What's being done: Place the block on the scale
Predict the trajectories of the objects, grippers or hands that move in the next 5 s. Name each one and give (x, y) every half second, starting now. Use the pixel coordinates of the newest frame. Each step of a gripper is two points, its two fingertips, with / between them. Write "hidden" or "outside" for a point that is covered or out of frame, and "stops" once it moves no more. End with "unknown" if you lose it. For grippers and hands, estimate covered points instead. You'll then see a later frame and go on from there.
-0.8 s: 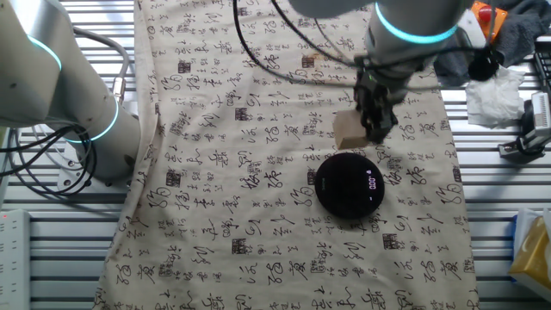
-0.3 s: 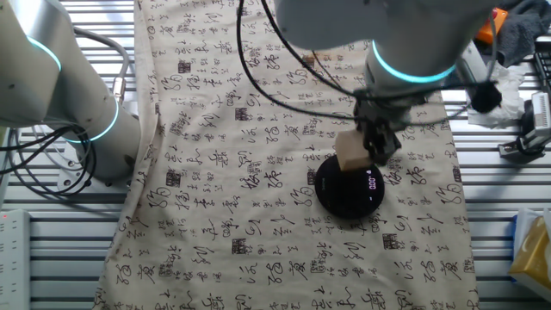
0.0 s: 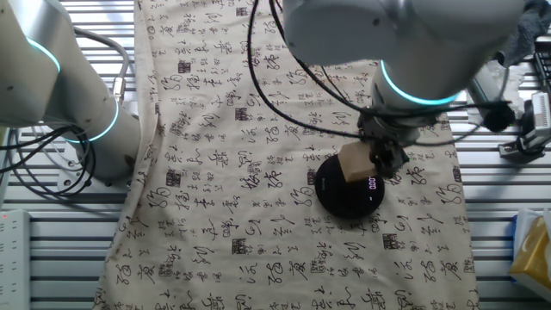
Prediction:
wooden block: (358, 161) (361, 165) (360, 170) (359, 173) stops
gripper: (365, 143)/(376, 169) (367, 149)/(378, 174) (366, 153)/(378, 178) (365, 155)/(377, 180) (365, 157)/(377, 182) (364, 159)/(376, 183) (364, 159)/(375, 183) (369, 160)/(381, 184) (380, 157)/(394, 190) (398, 159)/(410, 195) (417, 163)/(426, 199)

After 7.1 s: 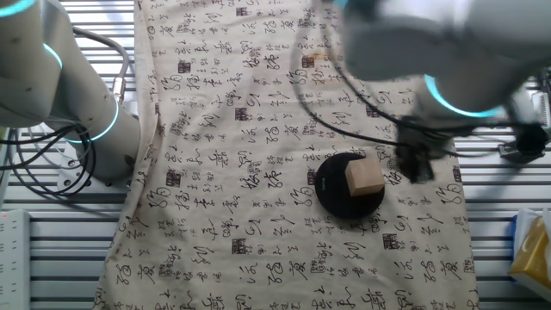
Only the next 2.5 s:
gripper: (395, 166)/(395, 166) (371, 153)/(371, 153) stops

